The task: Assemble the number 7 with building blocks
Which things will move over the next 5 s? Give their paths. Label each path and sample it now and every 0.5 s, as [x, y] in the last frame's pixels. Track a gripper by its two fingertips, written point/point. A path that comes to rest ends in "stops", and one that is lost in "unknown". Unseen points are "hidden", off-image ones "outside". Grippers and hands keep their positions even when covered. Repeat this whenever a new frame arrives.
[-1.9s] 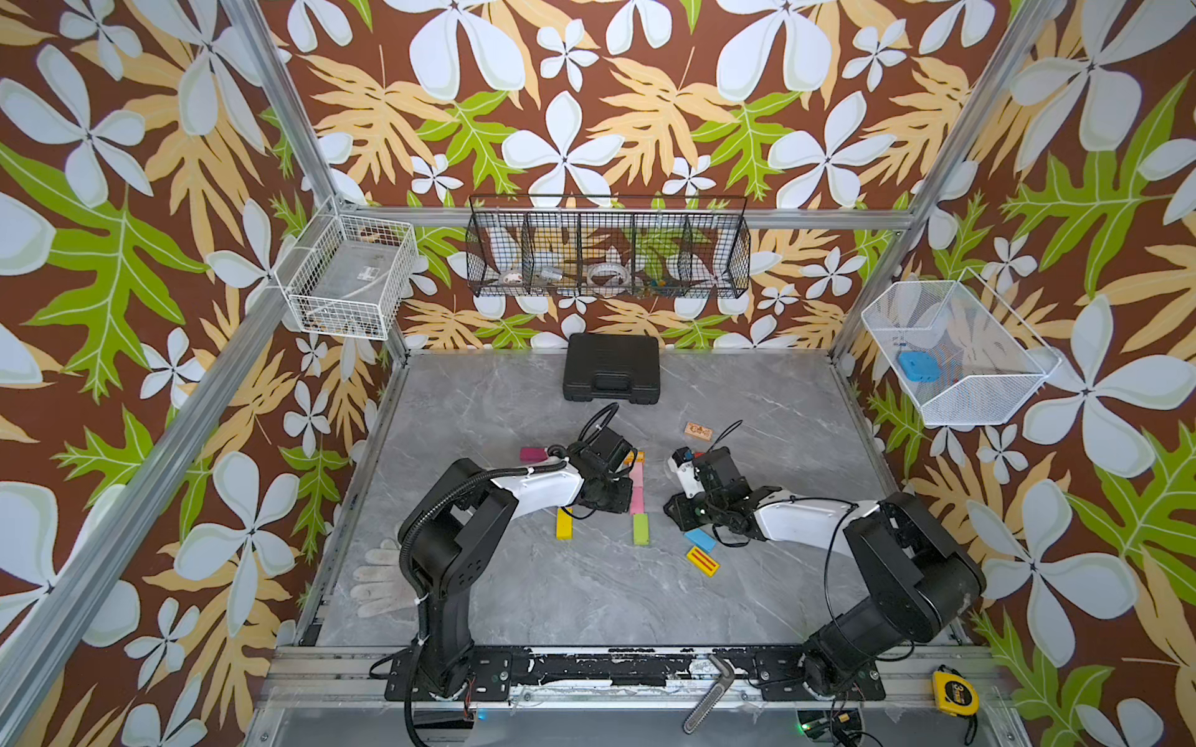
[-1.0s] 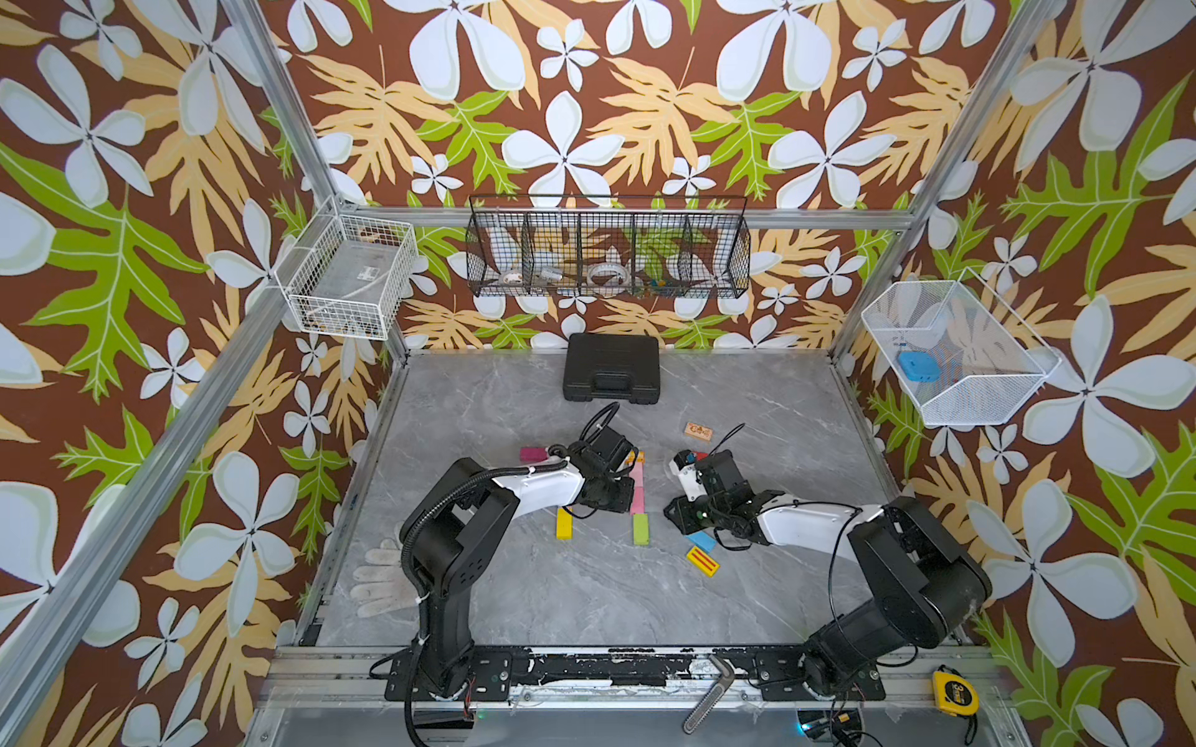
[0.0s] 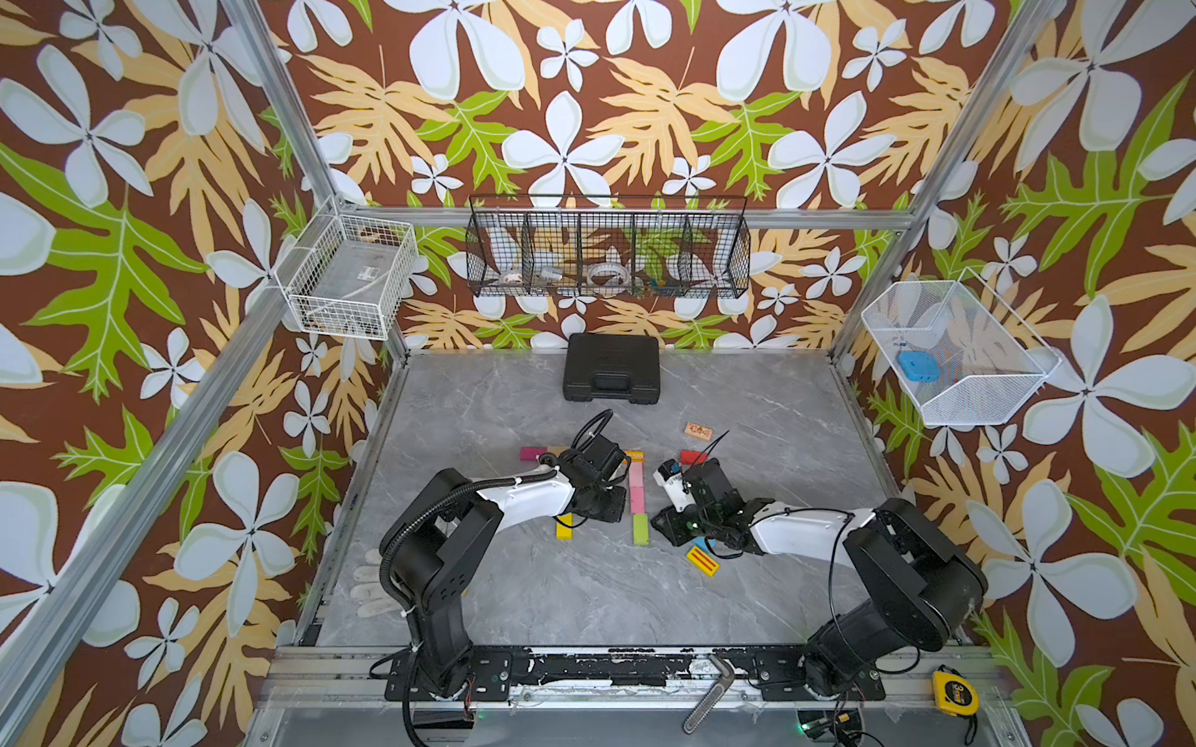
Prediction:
robot's right gripper: [653, 524]/[662, 519] [658, 530]/[666, 527] [654, 532]/[662, 529] [649, 529]/[657, 526] [649, 529]/[657, 526] [649, 526]/[657, 523] [656, 548]/[668, 540] [642, 549]/[657, 538] [635, 548]/[651, 536] [642, 544]/[658, 533] [644, 542]/[660, 532]

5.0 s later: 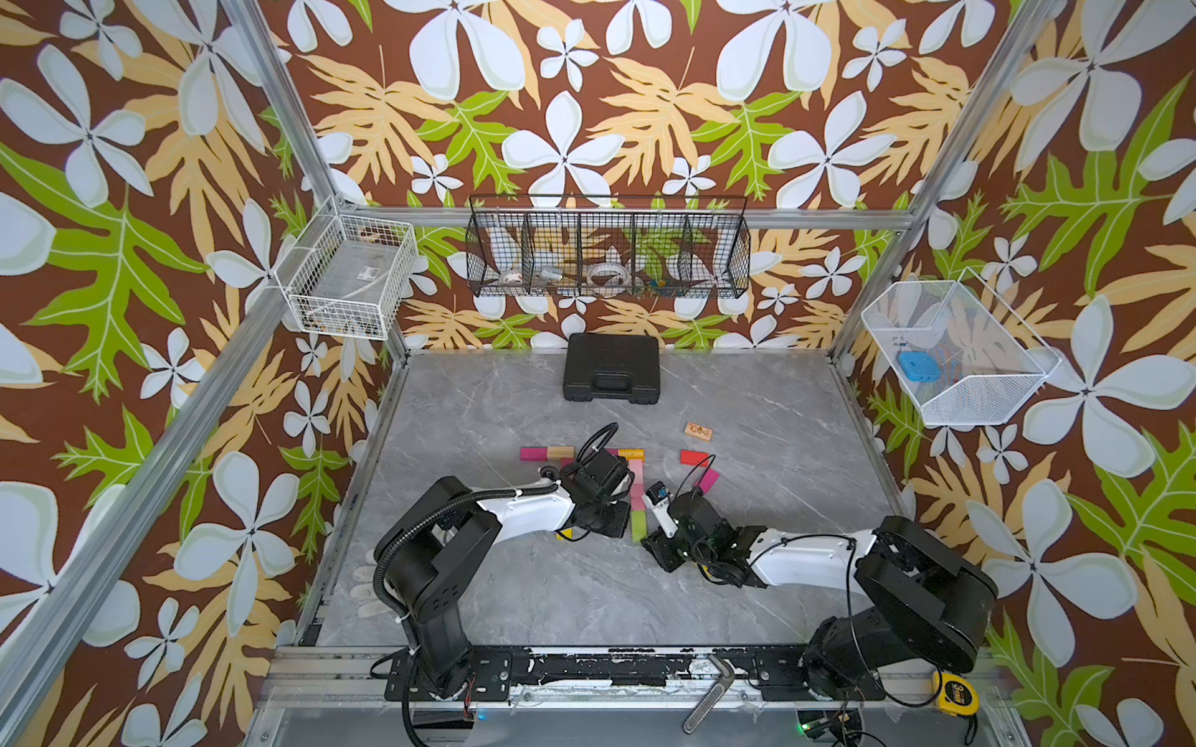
robot's left gripper: [614, 522]/[623, 524] [610, 509]/[617, 511] [603, 454]/[604, 454] [587, 451]/[589, 451] stops
robot's right gripper: [645, 542]/[660, 532] [644, 539]/[660, 527] [655, 476]/[671, 470] [655, 463]/[667, 460] [657, 463]/[668, 460] [652, 460]/[663, 457] stops

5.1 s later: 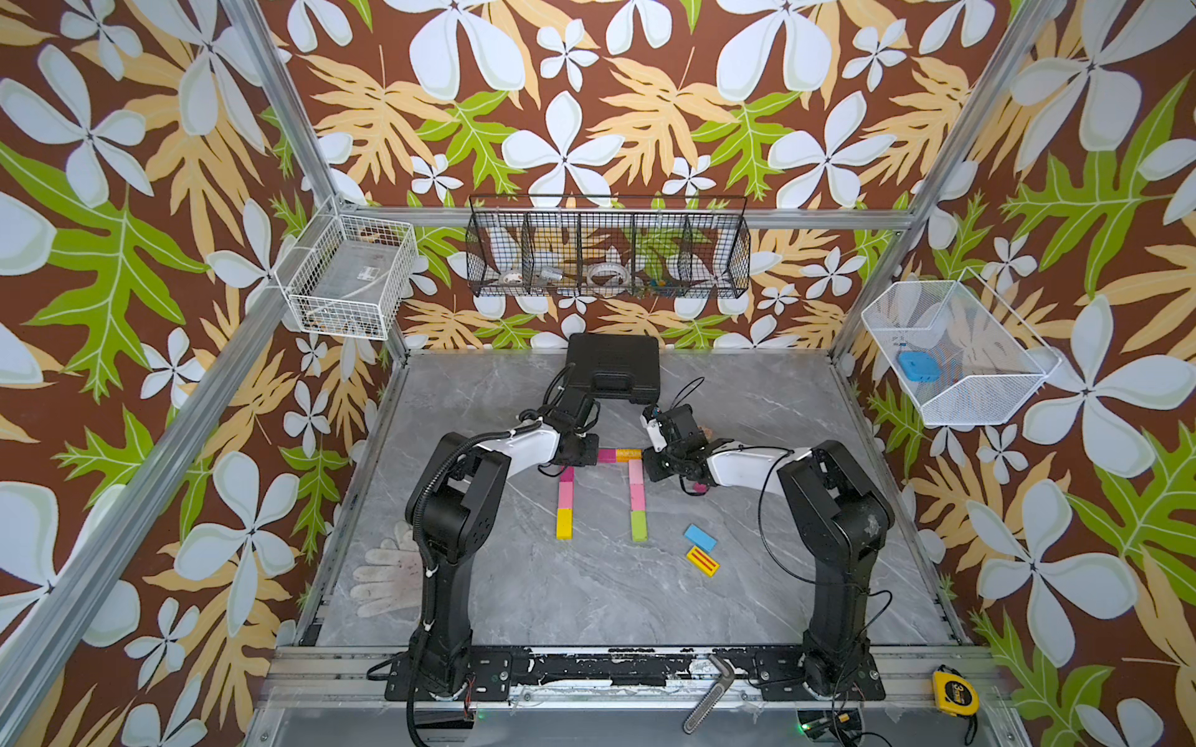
robot's left gripper: [584, 455]/[585, 455] [582, 449]/[583, 449] [586, 438]/[587, 438] [579, 437]/[592, 437] [576, 432]/[604, 432] [574, 430]/[605, 431] [575, 431]/[605, 432] [576, 432]/[605, 433] [576, 432]/[605, 433] [580, 439]/[605, 440] [610, 489]/[626, 492]
robot's right gripper: [644, 461]/[654, 457] [654, 462]/[664, 458] [662, 472]/[674, 466] [655, 528]/[669, 515] [646, 550]/[659, 536] stops

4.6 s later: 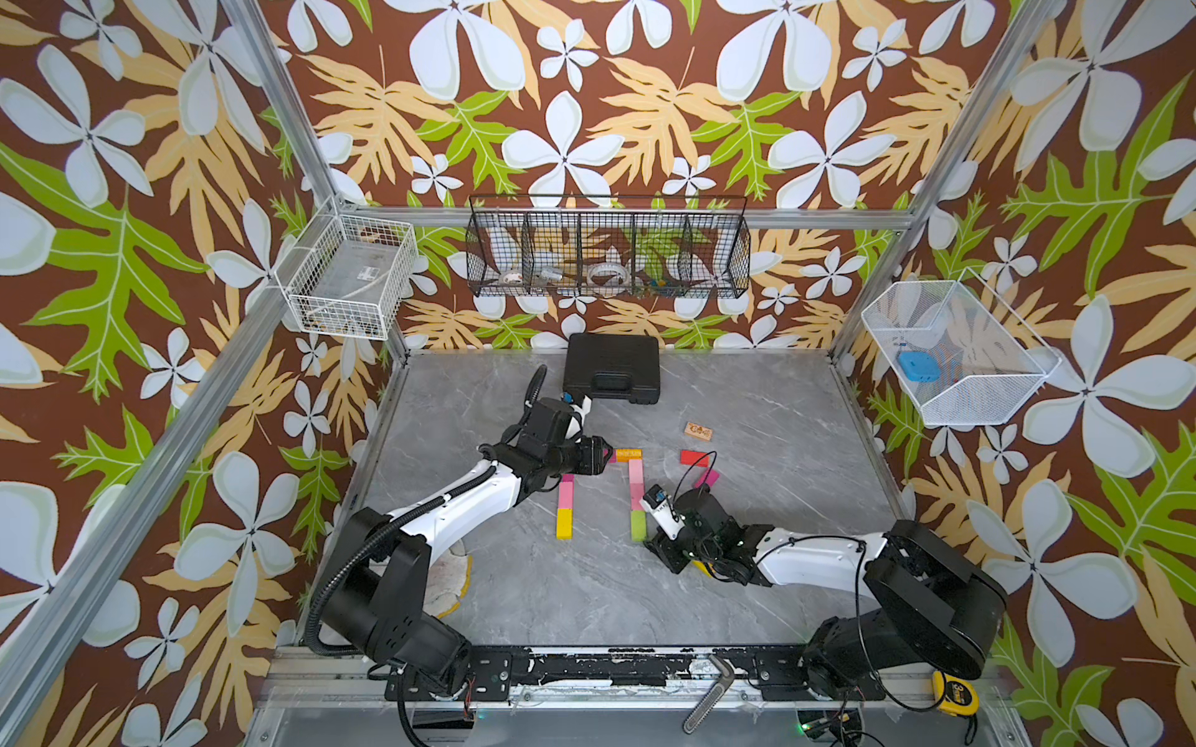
robot's left gripper: [590, 451]/[613, 452] [611, 499]/[626, 502] [611, 515]/[623, 518] [613, 518]/[625, 522] [615, 522]/[626, 526] [617, 524]/[628, 528] [619, 523]/[630, 527] [616, 522]/[627, 526] [609, 505]/[618, 508] [589, 465]/[623, 474] [582, 462]/[622, 472]
robot's right gripper: [646, 544]/[658, 532] [648, 546]/[660, 534] [648, 546]/[660, 534] [648, 547]/[660, 535] [648, 547]/[660, 535] [648, 547]/[660, 535] [648, 547]/[660, 535] [648, 547]/[660, 535] [650, 524]/[662, 513] [680, 456]/[698, 449] [692, 456]/[710, 448]

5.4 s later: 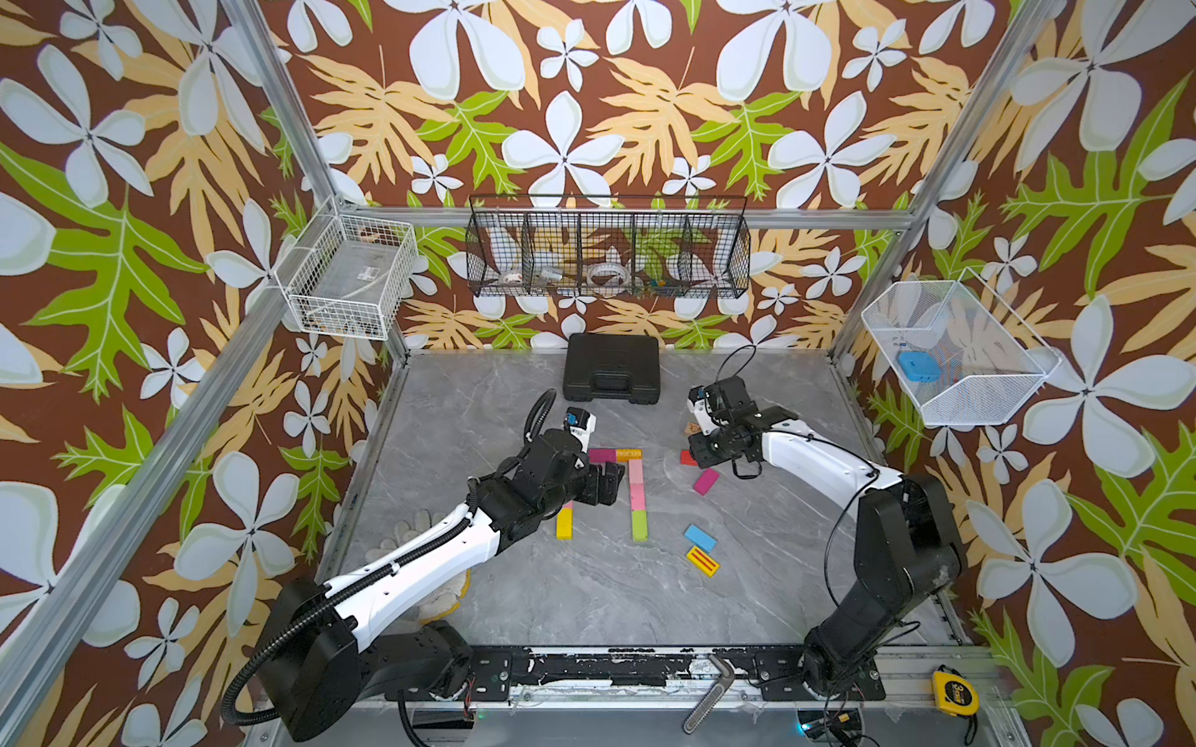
red block: [693, 458] [693, 458] hidden hidden hidden hidden hidden hidden hidden [669, 458] [669, 458]
robot's left gripper: [580, 460]/[622, 469] [571, 449]/[614, 458] [571, 446]/[614, 456] [571, 444]/[614, 453] [570, 442]/[613, 451] stops
robot's right gripper: [693, 453]/[712, 446] [687, 457]/[714, 452] [677, 464]/[704, 460] [672, 458]/[699, 455] [671, 456]/[694, 454] [660, 461]/[685, 463] [657, 453]/[682, 455] [661, 447]/[690, 449] [682, 430]/[717, 435] stops

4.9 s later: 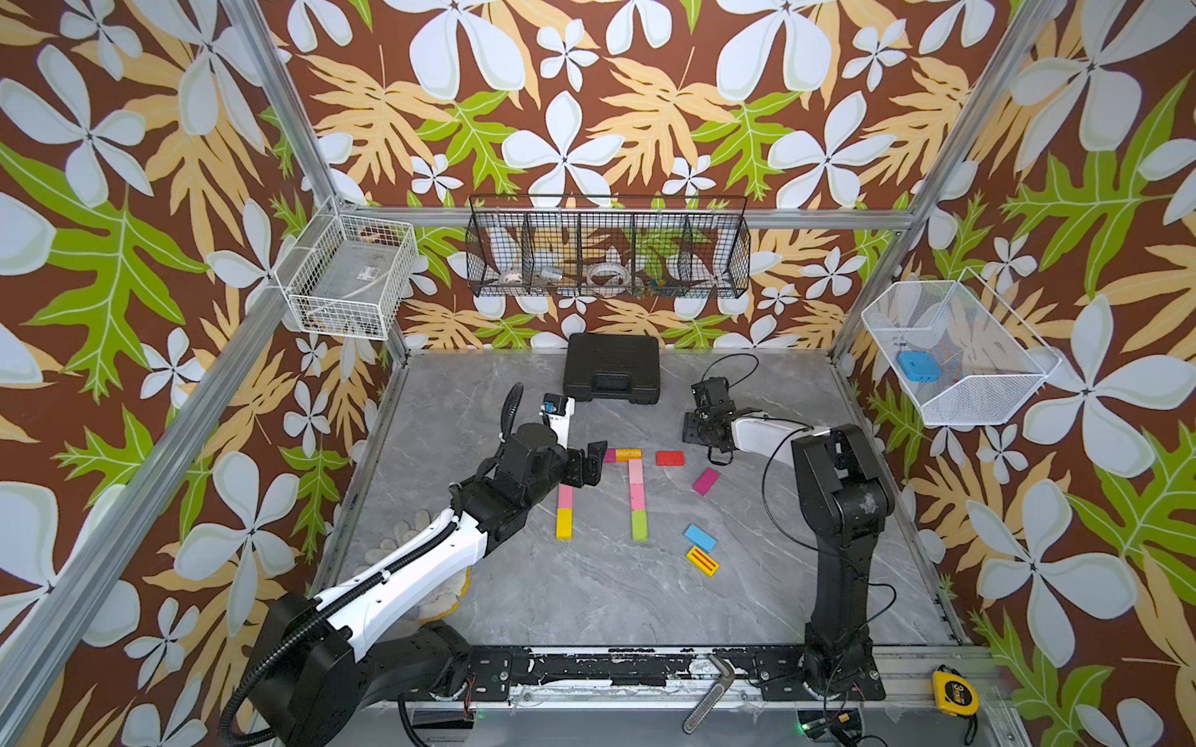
robot's left gripper: [562, 436]/[605, 444] [611, 439]/[639, 446] [639, 448]/[658, 451] [648, 449]/[664, 451] [656, 453]/[661, 453] stops
robot's right gripper: [688, 430]/[714, 434] [692, 448]/[715, 448] [688, 451]/[711, 449] [687, 456]/[712, 453] [693, 444]/[720, 442] [709, 443]/[737, 442] [713, 447]/[740, 445] [713, 446]/[741, 445] [718, 452]/[745, 451] [713, 464]/[739, 461] [703, 464]/[729, 460]

